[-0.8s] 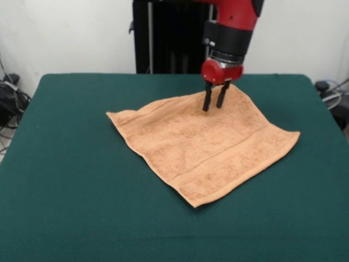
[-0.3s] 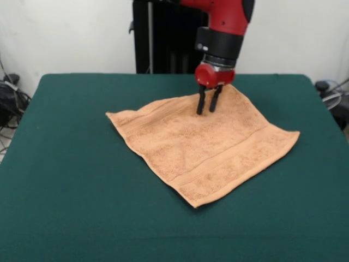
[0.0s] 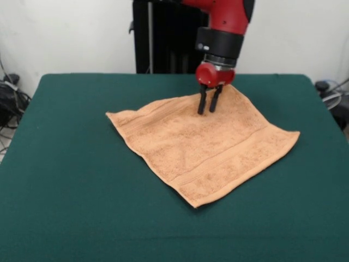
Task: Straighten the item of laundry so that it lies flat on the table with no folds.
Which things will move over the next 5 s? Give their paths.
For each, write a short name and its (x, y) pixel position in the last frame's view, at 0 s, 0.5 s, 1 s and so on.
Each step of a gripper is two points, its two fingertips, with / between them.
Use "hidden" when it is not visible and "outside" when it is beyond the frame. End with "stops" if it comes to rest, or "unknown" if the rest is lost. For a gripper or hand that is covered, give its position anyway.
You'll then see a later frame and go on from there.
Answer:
gripper: (211, 111)/(203, 113) (209, 110)/(201, 112) (199, 99)/(189, 102) (200, 96)/(190, 100) (198, 94)/(188, 99) (200, 90)/(189, 96) (200, 102)/(189, 108) (199, 119)/(187, 126) (198, 133)/(186, 141) (198, 136)/(185, 145) (199, 139)/(185, 148)

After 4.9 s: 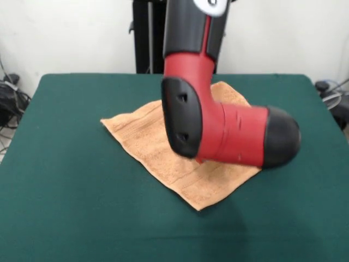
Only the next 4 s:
orange towel: (198, 143) (198, 145) (198, 154) (198, 163) (199, 165) (199, 166) (202, 168) (210, 172) (213, 175)
gripper: (199, 138)/(185, 147) (200, 141)/(185, 150) (200, 151)/(185, 159) (202, 164)/(187, 172) (202, 167)/(188, 176) (204, 167)/(190, 176) (210, 168)/(195, 179) (227, 178)/(210, 188) (231, 188)/(212, 194)

